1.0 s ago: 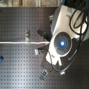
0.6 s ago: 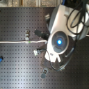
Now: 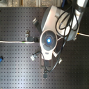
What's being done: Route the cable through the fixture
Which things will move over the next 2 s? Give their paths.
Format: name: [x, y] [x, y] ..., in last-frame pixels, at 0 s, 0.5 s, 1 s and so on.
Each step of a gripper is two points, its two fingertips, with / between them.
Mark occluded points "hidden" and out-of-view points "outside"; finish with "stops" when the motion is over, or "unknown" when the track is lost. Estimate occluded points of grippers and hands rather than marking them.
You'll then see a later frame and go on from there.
white cable: [45, 42] [45, 41] [45, 41] [45, 40] [45, 40]
robot's right gripper: [47, 42]/[47, 41] [47, 41]/[47, 40] [46, 41]/[46, 40] [44, 40]/[44, 39] [43, 40]/[43, 39]

